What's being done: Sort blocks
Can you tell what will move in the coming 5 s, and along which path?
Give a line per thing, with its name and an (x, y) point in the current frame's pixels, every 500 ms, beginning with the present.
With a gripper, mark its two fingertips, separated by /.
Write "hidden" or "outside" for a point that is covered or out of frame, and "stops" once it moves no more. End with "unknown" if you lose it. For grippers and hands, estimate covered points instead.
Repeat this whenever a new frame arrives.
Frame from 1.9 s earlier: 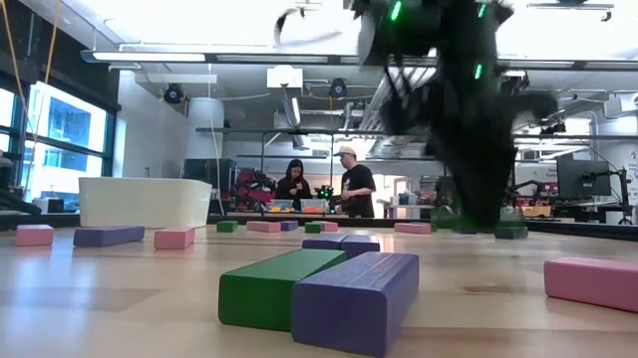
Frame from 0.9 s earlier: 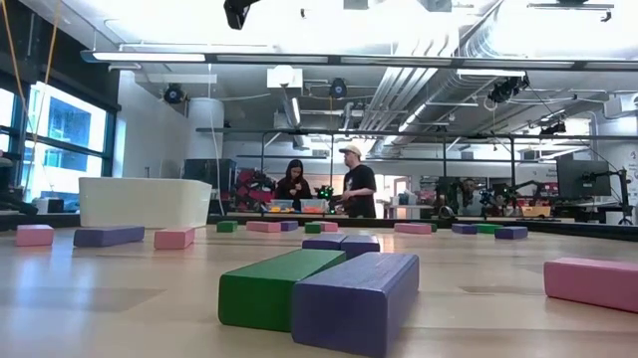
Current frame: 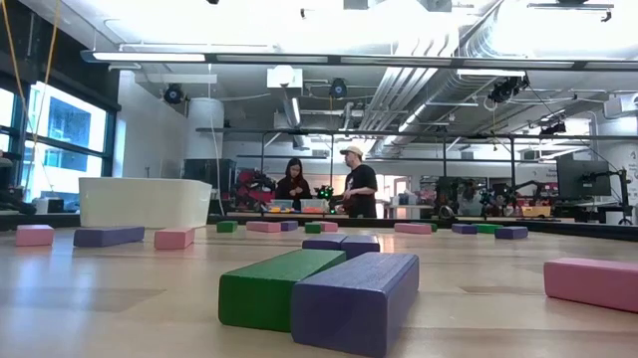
green block: (487, 229) (487, 229) (487, 229) (487, 229) (487, 229) (494, 224) (492, 131) hidden hidden hidden hidden
robot's left gripper: outside outside (278, 18)/outside (277, 29)/(284, 7) (277, 29)/(284, 8) (268, 13)/outside (253, 13)/outside (259, 28)/(265, 11) stops
robot's right gripper: outside (442, 135)/(474, 147) (477, 199)/(500, 198) (488, 225)/(511, 225) (481, 233)/(503, 233) (497, 224)/(501, 224) (503, 135)/(503, 136) outside outside outside (416, 106)/(436, 130)

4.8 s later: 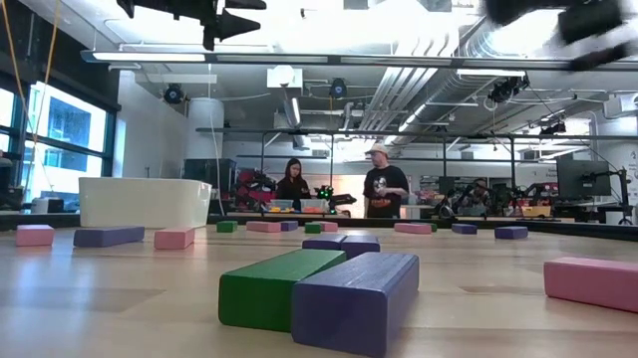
green block: (427, 227) (427, 227) (427, 227) (429, 217) (438, 180) hidden hidden hidden hidden hidden hidden
robot's left gripper: (261, 25)/(266, 7) (261, 26)/(266, 6) (261, 27)/(266, 6) (261, 27)/(266, 6) (254, 16)/outside (254, 17)/outside (255, 16)/outside (255, 16)/outside (254, 23)/(259, 4) (258, 70)/(266, 51) (230, 174)/(247, 168)
robot's right gripper: outside/(579, 26) (405, 198)/(426, 206) (414, 224)/(431, 221) (429, 240)/(441, 241) (443, 155)/(443, 155) (580, 116)/(580, 116) outside outside outside (382, 73)/(394, 105) (358, 79)/(366, 109)

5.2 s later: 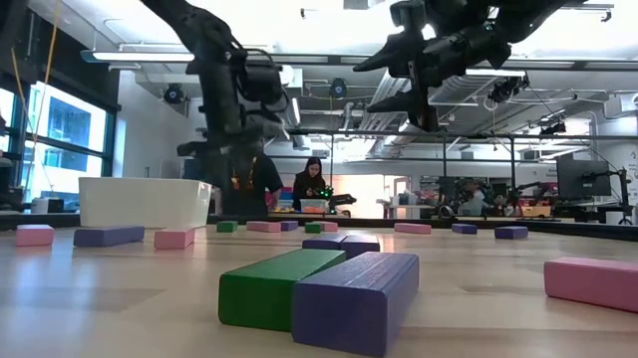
green block: (227, 227) (227, 227) (227, 227) (227, 227) (227, 227) (230, 229) (228, 229) (226, 229) (225, 230) (225, 230) (252, 205)
robot's left gripper: (227, 194)/(243, 192) (225, 215)/(238, 216) (228, 216)/(231, 216) (228, 216)/(228, 216) (229, 223)/(229, 223) (232, 226)/(232, 226) (233, 214)/(233, 214) (219, 207)/(220, 207) (224, 211)/(229, 212) (224, 227)/(232, 226) (228, 234)/(229, 234)
robot's right gripper: (359, 81)/(366, 110) (359, 83)/(366, 111) (360, 84)/(366, 112) (360, 85)/(367, 113) (363, 91)/(371, 118) (364, 92)/(372, 119) (364, 92)/(372, 119) (366, 95)/(374, 122) (366, 95)/(374, 122) (365, 99)/(374, 125) (362, 75)/(369, 106)

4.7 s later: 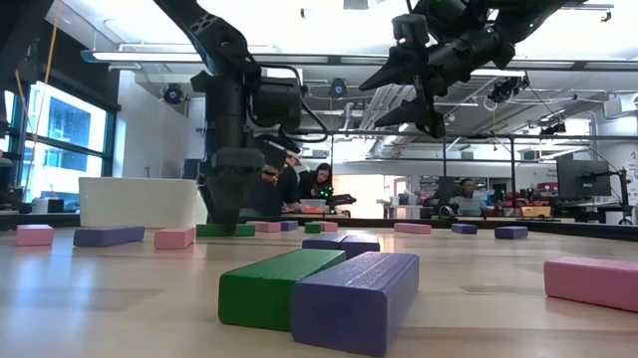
green block: (225, 230) (269, 188) (313, 147) (346, 117) (351, 114) (372, 106) (450, 74) hidden hidden hidden hidden
robot's left gripper: (221, 236)/(229, 236) (270, 204)/(271, 203) (330, 131)/(330, 131) (349, 117)/(350, 116) (353, 113)/(353, 113) (346, 107)/(349, 103) (308, 104)/(312, 94) (337, 104)/(343, 88) (337, 108)/(343, 93) (331, 97)/(337, 80) (290, 67)/(294, 49)
robot's right gripper: (365, 99)/(375, 125) (362, 36)/(366, 69) (359, 80)/(373, 108) (358, 108)/(375, 133) (357, 109)/(365, 122) (361, 109)/(361, 109) (441, 82)/(441, 82) outside outside outside (458, 47)/(477, 84)

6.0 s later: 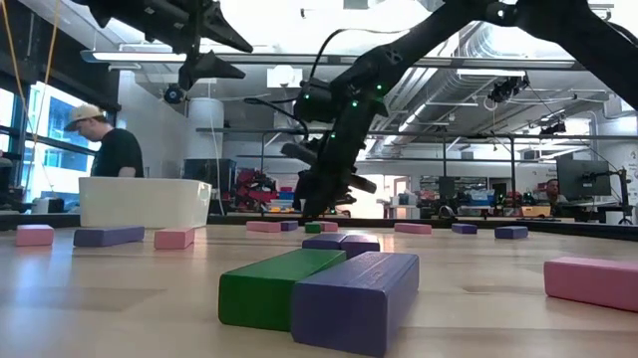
green block: (313, 228) (333, 229) (422, 235) (471, 239) (470, 240) (470, 240) (483, 232) (506, 160) hidden hidden hidden
robot's left gripper: (245, 75)/(252, 52) (245, 76)/(252, 53) (245, 76)/(252, 54) (247, 72)/(253, 50) (247, 72)/(253, 50) (248, 71)/(253, 49) (247, 71)/(253, 48) (259, 43)/(263, 18) (257, 44)/(261, 20) (257, 41)/(259, 17) (263, 34)/(263, 2)
robot's right gripper: (312, 217)/(312, 217) (331, 224)/(331, 224) (451, 232)/(451, 232) (506, 172)/(506, 172) (474, 193)/(486, 196) (448, 239)/(474, 239) (464, 247)/(468, 247) (478, 159)/(478, 159) outside outside outside

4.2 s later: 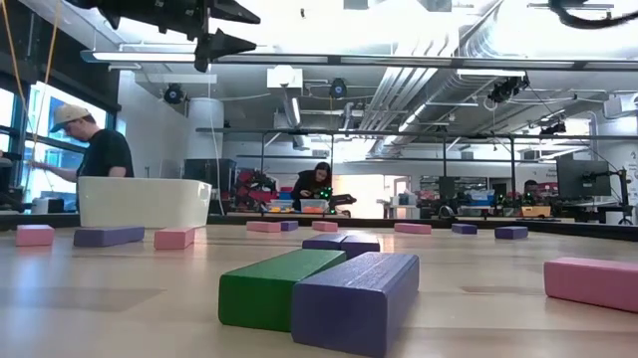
green block: (282, 287) (282, 287) (282, 287) (282, 287) (282, 287) (282, 287) (262, 283) (210, 271) (159, 260) (128, 253) (128, 253)
purple block: (356, 301) (356, 301) (356, 301) (356, 301) (356, 301) (356, 301) (362, 302) (376, 304) (390, 306) (399, 307) (399, 307)
robot's left gripper: (257, 46)/(260, 23) (256, 47)/(257, 21) (277, 38)/outside (329, 25)/(330, 14) (346, 109)/(346, 109) (357, 117)/(357, 117) (331, 202)/(331, 202) (329, 273)/(329, 273) (144, 277)/(144, 277) (185, 100)/(184, 100) (141, 194)/(157, 180)
robot's right gripper: outside outside outside outside/(533, 33) outside outside outside outside outside outside (403, 13)/(403, 13)

